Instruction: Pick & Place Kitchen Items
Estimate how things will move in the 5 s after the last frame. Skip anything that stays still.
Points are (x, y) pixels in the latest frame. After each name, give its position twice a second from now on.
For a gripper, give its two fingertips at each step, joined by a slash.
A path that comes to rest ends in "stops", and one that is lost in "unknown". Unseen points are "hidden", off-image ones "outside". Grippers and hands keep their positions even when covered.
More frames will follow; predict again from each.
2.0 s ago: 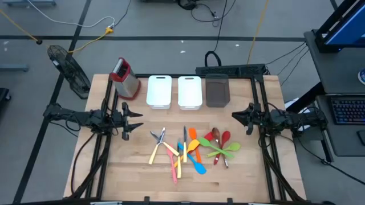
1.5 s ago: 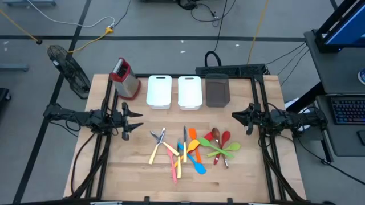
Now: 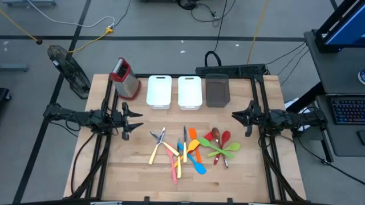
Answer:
robot's left gripper: (143, 116)/(143, 124) (143, 114)/(144, 122) (142, 110)/(143, 118) stops
robot's right gripper: (232, 116)/(232, 114) (232, 116)/(232, 114) (231, 117)/(231, 115) (223, 123)/(223, 122) (215, 130)/(215, 126) (229, 145)/(228, 138) (230, 149)/(229, 142) (227, 151)/(226, 144) (222, 153)/(221, 146) (212, 150)/(212, 143) (211, 150)/(212, 143)

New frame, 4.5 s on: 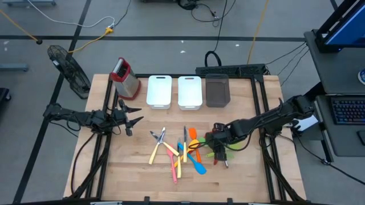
green silicone spoon: (215, 147) (215, 147) (215, 147) (215, 147) (215, 147) (215, 147) (215, 147) (215, 147) (217, 144) (222, 134) (231, 118)
robot's right gripper: (212, 150)/(213, 143) (211, 150)/(212, 143) (211, 149)/(211, 143) (212, 150)/(213, 144) (214, 152)/(215, 146) (213, 151)/(214, 146) (213, 149)/(214, 146) (211, 148)/(211, 147) (210, 144)/(210, 144) (222, 141)/(222, 140) (230, 120)/(230, 120)

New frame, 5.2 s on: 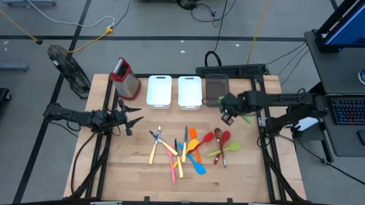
green silicone spoon: (234, 110) (234, 100) (229, 96) (225, 94) (222, 92) (220, 91) (219, 91) (219, 91) (218, 92) (216, 96) (216, 96)
robot's right gripper: (233, 109)/(234, 109) (233, 100)/(233, 100) (227, 97)/(227, 96) (220, 93)/(221, 92) (220, 92)/(221, 92) (216, 90)/(218, 90) stops

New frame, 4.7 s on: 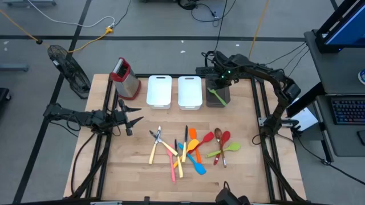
robot's left gripper: (142, 110)/(144, 117) (142, 110)/(144, 117) (142, 110)/(144, 117) (142, 110)/(144, 117) (142, 110)/(144, 117) (142, 110)/(144, 117) (142, 110)/(144, 117) (142, 110)/(144, 117) (141, 107)/(143, 115) (141, 109)/(143, 118) (151, 118)/(151, 127)
robot's right gripper: (214, 90)/(219, 89) (214, 90)/(218, 89) (213, 99)/(217, 97) (210, 108)/(212, 106) (210, 126)/(210, 122) (209, 135)/(208, 131) (210, 137)/(208, 133) (209, 139)/(207, 135) (207, 144)/(206, 139) (206, 133)/(206, 128) (214, 127)/(213, 122)

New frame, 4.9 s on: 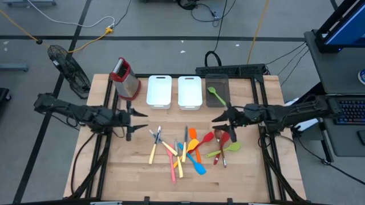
robot's left gripper: (149, 117)/(149, 125) (165, 135)/(164, 143) (169, 148)/(171, 155) (182, 141)/(184, 146) (177, 156)/(182, 158) (172, 163)/(178, 165) (164, 162)/(171, 162) (165, 161)/(173, 161) (171, 164)/(178, 164) stops
robot's right gripper: (212, 127)/(212, 122) (220, 128)/(219, 123) (226, 130)/(225, 125) (229, 131)/(227, 125) (229, 130)/(227, 125) (229, 131)/(227, 126) (229, 131)/(227, 126) (231, 130)/(229, 124) stops

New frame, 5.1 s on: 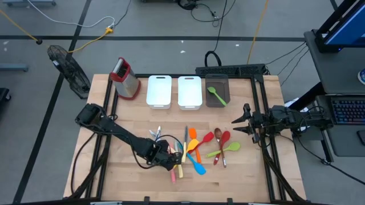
robot's left gripper: (169, 162)/(176, 162) (169, 161)/(175, 161) (168, 161)/(175, 161) (168, 164)/(175, 163) (165, 163)/(170, 162) (166, 162)/(166, 162) (166, 162)/(166, 162) (167, 163)/(169, 163) (167, 162)/(172, 162) (168, 156)/(173, 156) (166, 158)/(166, 158)

